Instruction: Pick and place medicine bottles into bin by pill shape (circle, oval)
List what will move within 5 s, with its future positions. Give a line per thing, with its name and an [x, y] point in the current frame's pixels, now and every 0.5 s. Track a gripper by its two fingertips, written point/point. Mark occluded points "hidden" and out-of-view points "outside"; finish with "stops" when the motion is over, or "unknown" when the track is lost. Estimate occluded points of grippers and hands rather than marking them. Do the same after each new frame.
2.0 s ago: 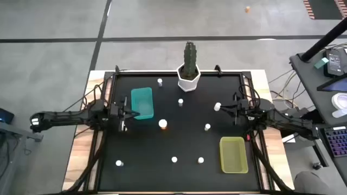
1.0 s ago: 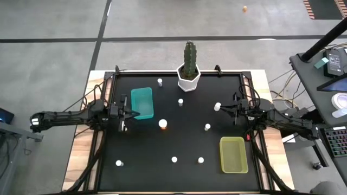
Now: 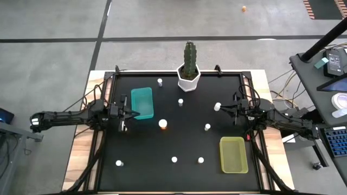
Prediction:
left gripper: [140, 114]/[140, 113] [140, 114]/[140, 113] [140, 114]/[140, 113] [136, 112]/[136, 111] [133, 109]/[133, 108] [132, 100]/[131, 99] [149, 98]/[149, 97] [163, 106]/[163, 105] [164, 117]/[164, 114] [162, 130]/[165, 122] [163, 138]/[168, 123]
right gripper: [220, 108]/[220, 106] [220, 108]/[220, 106] [220, 108]/[220, 106] [220, 107]/[220, 105] [220, 106]/[220, 105] [222, 99]/[222, 98] [229, 93]/[230, 92] stops

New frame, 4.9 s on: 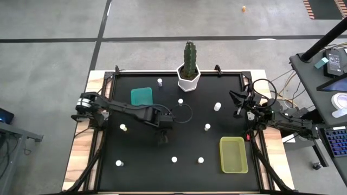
large orange pill bottle: hidden hidden [163, 125] [163, 125] [164, 125] [165, 123] [158, 112] [149, 100] [142, 94] [141, 95] [140, 96]
left gripper: [163, 139]/[168, 124] [163, 135]/[167, 121] [163, 132]/[166, 118] [163, 132]/[166, 119] [164, 130]/[165, 121] [165, 127]/[166, 120] [159, 115]/[159, 108] [150, 104]/[148, 97] [143, 98]/[141, 91] stops

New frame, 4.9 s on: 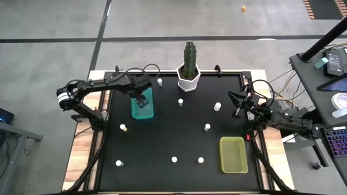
left gripper: [142, 100]/[139, 93] [142, 100]/[139, 93] [142, 100]/[139, 93] [142, 100]/[139, 93] [142, 101]/[139, 93] [143, 102]/[138, 92] [144, 103]/[140, 90] [149, 108]/[147, 94] [156, 114]/[158, 100] [156, 110]/[155, 95] [157, 107]/[154, 93]
right gripper: [227, 93]/[228, 92] [227, 93]/[228, 92] [227, 93]/[228, 92] [227, 93]/[228, 92] [227, 93]/[228, 92] [227, 93]/[228, 92] [227, 93]/[228, 92] [227, 93]/[228, 92] [230, 92]/[232, 90] [230, 89]/[231, 87] [217, 92]/[218, 90]

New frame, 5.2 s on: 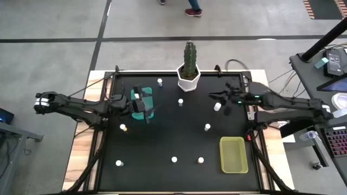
left gripper: [158, 107]/[153, 94] [151, 99]/[142, 89] stops
right gripper: [209, 96]/[209, 94] [204, 111]/[203, 108] [206, 127]/[202, 116] [206, 133]/[201, 121] [207, 133]/[203, 122] [208, 132]/[204, 124] [207, 130]/[205, 125] [207, 129]/[205, 125] [209, 133]/[207, 129] [215, 143]/[213, 140] [225, 155]/[222, 152]

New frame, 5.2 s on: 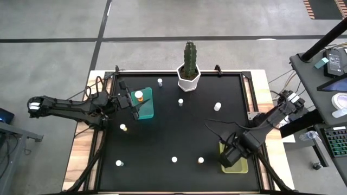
left gripper: [150, 99]/[139, 89] [150, 99]/[139, 89] [150, 99]/[139, 89] [150, 99]/[139, 89] [150, 99]/[139, 89] [150, 99]/[139, 89] [150, 98]/[139, 89] [151, 99]/[141, 89] [155, 103]/[152, 91] [165, 104]/[163, 92] [176, 107]/[176, 94]
right gripper: [228, 160]/[226, 158] [229, 157]/[226, 154] [230, 153]/[227, 150] [230, 149]/[228, 146] [231, 150]/[227, 145] [232, 151]/[226, 144] [229, 151]/[220, 143] [210, 138]/[205, 129] [196, 122]/[194, 113] [201, 119]/[204, 105] [207, 116]/[211, 110]

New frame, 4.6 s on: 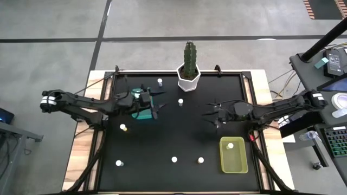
left gripper: [167, 104]/[165, 92] [178, 108]/[178, 95] [179, 107]/[179, 95] [180, 107]/[180, 96] [180, 106]/[180, 98] [179, 106]/[179, 100] [180, 104]/[180, 100] [171, 101]/[171, 97] [161, 100]/[161, 96] [154, 101]/[154, 97] [149, 102]/[149, 98]
right gripper: [202, 119]/[207, 104] [208, 115]/[212, 112] stops

